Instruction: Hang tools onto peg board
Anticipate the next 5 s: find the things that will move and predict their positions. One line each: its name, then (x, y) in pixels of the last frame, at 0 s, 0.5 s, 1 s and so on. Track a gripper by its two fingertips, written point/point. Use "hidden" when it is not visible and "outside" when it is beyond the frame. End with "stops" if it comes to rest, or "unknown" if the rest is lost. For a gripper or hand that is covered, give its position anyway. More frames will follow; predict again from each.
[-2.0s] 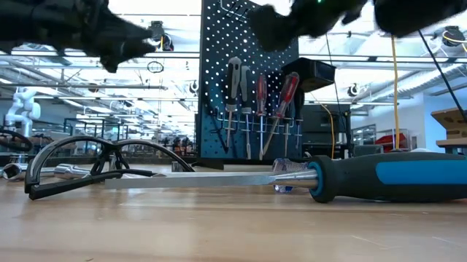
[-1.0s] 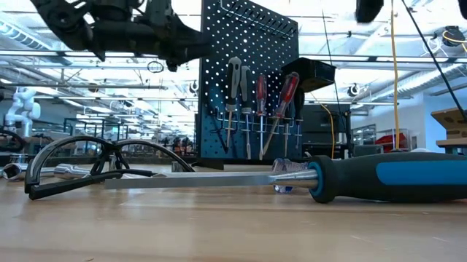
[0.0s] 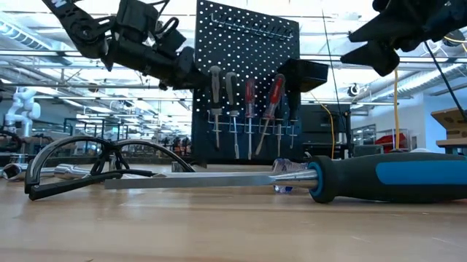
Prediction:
robot's left gripper: (205, 86)/(211, 84) (196, 95)/(203, 93) (189, 99)/(196, 98) (180, 71)/(186, 69) (208, 29)/(212, 23) (264, 71)/(274, 73) (262, 84)/(271, 86) (257, 84)/(267, 87) (254, 47)/(263, 47) (191, 12)/(196, 5) (152, 7)/outside
robot's right gripper: (349, 41)/(341, 60) (345, 49)/(341, 68) (343, 55)/(342, 73) (343, 68)/(344, 84) (340, 75)/(343, 86) (337, 83)/(342, 92) (336, 87)/(341, 93) (336, 88)/(341, 94) (336, 88)/(341, 93) (334, 86)/(340, 93) (314, 6)/(310, 29)

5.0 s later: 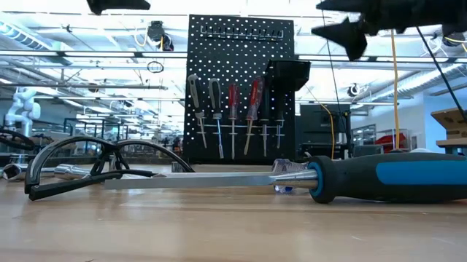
black and blue handled chisel: (306, 178) (306, 178) (306, 178) (306, 178) (306, 178) (306, 178) (306, 178) (306, 178) (306, 174) (305, 154) (304, 133)
robot's left gripper: (152, 7)/outside (142, 30)/(143, 22) (137, 51)/(134, 42) (121, 41)/(104, 21) (133, 59)/(117, 38) (177, 41)/(166, 19) (205, 61)/(196, 41) (218, 69)/(203, 47) (212, 64)/(192, 40) (207, 61)/(184, 34) (211, 49)/(188, 19)
robot's right gripper: (314, 6)/(310, 29) outside/(279, 17) (260, 7)/(258, 38) (270, 51)/(265, 83) (283, 77)/(273, 101) (306, 97)/(287, 113) (372, 104)/(340, 124) (427, 88)/(378, 116) (432, 121)/(388, 135) (414, 207)/(389, 198) (434, 164)/(406, 167)

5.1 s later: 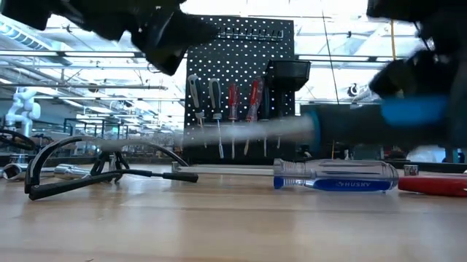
black and blue handled chisel: (304, 129) (266, 57) (228, 60) (230, 63) (244, 67) (253, 29) hidden hidden hidden hidden (240, 2)
robot's left gripper: (217, 35)/(195, 1) (222, 48)/(210, 10) (207, 81)/(194, 51) (202, 91)/(187, 65) (193, 93)/(192, 91) (210, 63)/(209, 62) outside outside outside outside outside
robot's right gripper: (430, 135)/(400, 143) (380, 76)/(360, 92) (329, 64)/(317, 81) (331, 68)/(319, 84) (330, 71)/(318, 86) outside/(324, 13) outside/(364, 4) outside outside outside outside

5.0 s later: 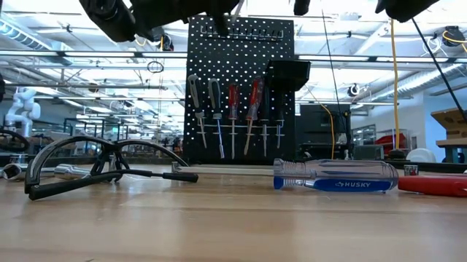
black and blue handled chisel: (240, 2) (269, 2) (283, 2) (278, 8) (278, 17) (279, 23) (278, 25) (277, 29) stops
robot's left gripper: outside (242, 5)/outside (213, 15)/(213, 5) stops
robot's right gripper: outside outside outside (269, 7)/(270, 8) (275, 16)/(276, 17) (277, 20)/(278, 21) (276, 23)/(277, 24) (273, 30)/(274, 31) (274, 34)/(276, 35) (273, 36)/(277, 39) (273, 38)/(278, 41)

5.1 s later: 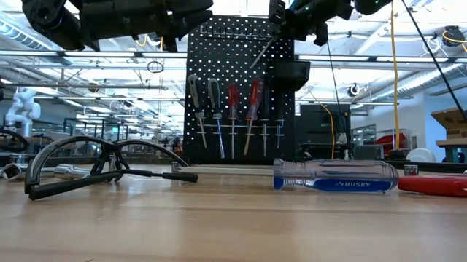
robot's left gripper: (212, 12)/(212, 3) (212, 12)/(212, 2) (212, 12)/(212, 2) (213, 12)/(212, 3) (213, 41)/(212, 32) (193, 66)/(187, 56) (174, 63)/(166, 52) (205, 50)/(199, 39) (198, 67)/(186, 62) (235, 139)/(226, 140) (235, 180)/(226, 185)
robot's right gripper: (274, 38)/(280, 40) (274, 46)/(287, 50) (288, 38)/(302, 43) (316, 22)/(324, 35) (316, 24)/(320, 45) (310, 43)/(312, 70) (288, 58)/(290, 90) (326, 32)/(323, 79) (334, 5)/(325, 59) stops

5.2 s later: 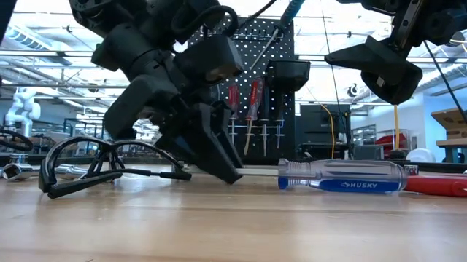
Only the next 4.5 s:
clear and blue Husky screwdriver: (298, 175) (298, 175) (301, 174) (284, 58) hidden hidden hidden hidden hidden hidden
robot's left gripper: (240, 175)/(233, 180) (236, 178)/(229, 183) (232, 180)/(231, 181) (230, 80)/(230, 79) outside outside outside outside outside outside
robot's right gripper: (336, 3)/(326, 59) (335, 4)/(325, 59) (335, 5)/(326, 59) outside outside outside outside outside outside outside

